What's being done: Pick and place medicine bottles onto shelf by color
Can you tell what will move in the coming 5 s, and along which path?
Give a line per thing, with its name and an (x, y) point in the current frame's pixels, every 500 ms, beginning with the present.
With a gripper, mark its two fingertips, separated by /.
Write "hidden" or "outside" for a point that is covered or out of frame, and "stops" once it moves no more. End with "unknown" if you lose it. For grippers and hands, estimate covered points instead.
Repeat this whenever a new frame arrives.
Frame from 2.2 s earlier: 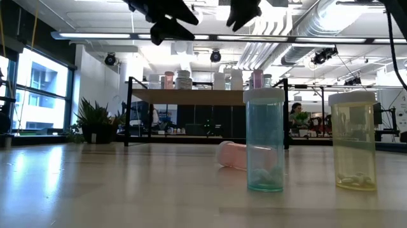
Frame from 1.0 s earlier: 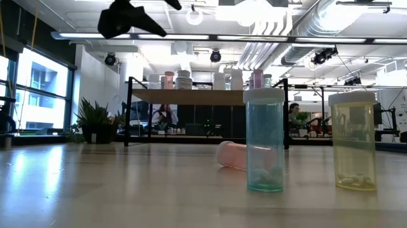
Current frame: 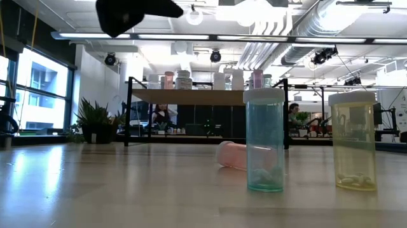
teal pill bottle: (265, 140) (265, 140) (265, 140) (265, 140) (265, 140) (273, 147) (306, 174) (304, 177) stops
robot's left gripper: (181, 13)/outside (215, 0)/outside (240, 28)/outside (244, 62)/(253, 32) (250, 70)/(259, 41) (257, 96)/(269, 69) (258, 99)/(272, 73) (250, 106)/(271, 76) (209, 36)/(218, 13) outside (167, 3)/outside
robot's right gripper: outside outside/(333, 3) outside outside outside outside outside outside outside outside outside/(349, 32)

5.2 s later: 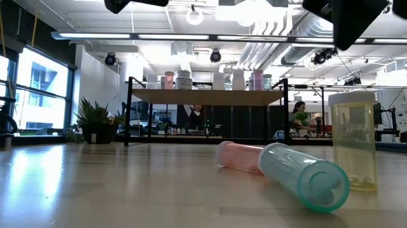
yellow pill bottle: (354, 141) (354, 141) (354, 141) (342, 124) (303, 73) (259, 25) (242, 15) (236, 26) (236, 40) (236, 50) (238, 55)
robot's left gripper: (167, 3)/outside (167, 3)/outside (167, 4)/outside (166, 6)/outside (169, 16)/outside (175, 29)/(184, 13) (179, 43)/(189, 32) (178, 53)/(188, 48) (178, 62)/(188, 59) (178, 64)/(187, 63) (184, 63)/(193, 61)
robot's right gripper: (401, 19)/(344, 49) (372, 94)/(322, 99) (373, 117)/(327, 121) (369, 115)/(345, 118) (306, 41)/(295, 52) (262, 9)/(260, 18) (241, 5)/(241, 10) (238, 20)/(241, 22) (234, 42)/(237, 44) (234, 41)/(238, 43) (237, 50)/(239, 52)

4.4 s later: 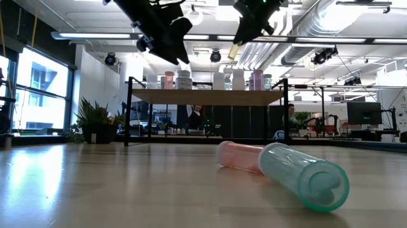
yellow pill bottle: (235, 49) (237, 54) (243, 68) (246, 76) (247, 82) stops
robot's left gripper: (178, 63)/(188, 63) (182, 65)/(191, 63) (187, 60)/(196, 56) (187, 60)/(196, 56) (187, 60)/(196, 56) (187, 60)/(196, 56) (187, 60)/(196, 56) (187, 60)/(196, 56) (187, 61)/(196, 58) (193, 61)/(199, 56) (187, 66)/(191, 59)
robot's right gripper: (234, 45)/(238, 46) (237, 45)/(240, 47) (241, 69)/(243, 70) (243, 75)/(245, 76) (245, 79)/(247, 80) (246, 79)/(248, 80) (245, 79)/(249, 80) (244, 77)/(249, 79) (243, 65)/(249, 67) (240, 41)/(247, 47) (247, 28)/(255, 37)

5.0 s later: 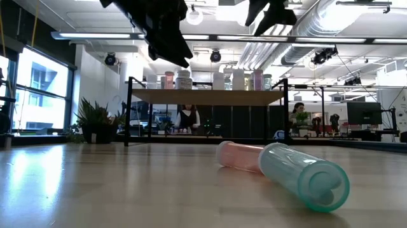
pink pill bottle: (247, 158) (247, 158) (247, 158) (247, 158) (247, 158) (246, 144) (243, 108) (240, 73) (238, 51) hidden hidden
robot's left gripper: (187, 66)/(191, 59) (175, 64)/(180, 50) (137, 71)/(138, 60) (92, 83)/(86, 80) (84, 84)/(79, 83) (86, 84)/(82, 83) (86, 84)/(82, 83) (75, 85)/(67, 79) (119, 56)/(109, 30) (160, 0)/outside outside
robot's right gripper: (247, 28)/(255, 37) (267, 6)/(275, 20) outside/(292, 10) (262, 22)/(278, 42) (251, 80)/(271, 92) (253, 144)/(273, 147) (267, 171)/(278, 171) (257, 128)/(264, 131) (248, 26)/(252, 37) outside outside

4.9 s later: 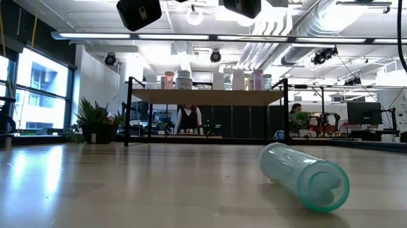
pink pill bottle: hidden hidden hidden hidden (144, 42) (156, 61) (165, 64) (167, 49) (152, 47) (149, 63) (147, 76)
robot's left gripper: outside outside outside outside (145, 36)/(142, 22) (155, 60)/(154, 53) (163, 66)/(164, 62) (169, 45)/(169, 42) (152, 42)/(152, 41) (149, 61)/(148, 60) (147, 72)/(145, 70)
robot's right gripper: outside outside outside outside/(181, 9) (178, 9)/(192, 36) (201, 19)/(213, 37) (215, 26)/(225, 39) (219, 31)/(229, 41) (220, 39)/(231, 47) stops

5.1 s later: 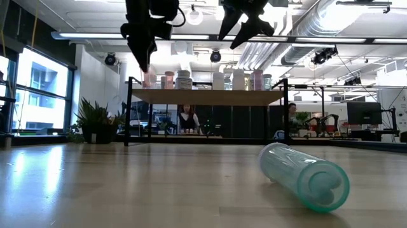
robot's left gripper: (146, 72)/(145, 71) (146, 73)/(144, 72) (146, 73)/(144, 72) (146, 73)/(144, 72) (147, 73)/(143, 73) (148, 72)/(145, 71) (153, 60)/(152, 60) (158, 46)/(156, 41) (152, 47)/(147, 38) (126, 28)/(115, 13) (103, 21)/(89, 4)
robot's right gripper: (220, 41)/(231, 49) (220, 37)/(230, 46) (219, 33)/(230, 43) (221, 35)/(232, 44) (222, 36)/(233, 45) (222, 36)/(233, 45) (224, 37)/(236, 46) (234, 27)/(248, 40) (251, 15)/(269, 31) outside/(285, 15) (243, 38)/(287, 65)

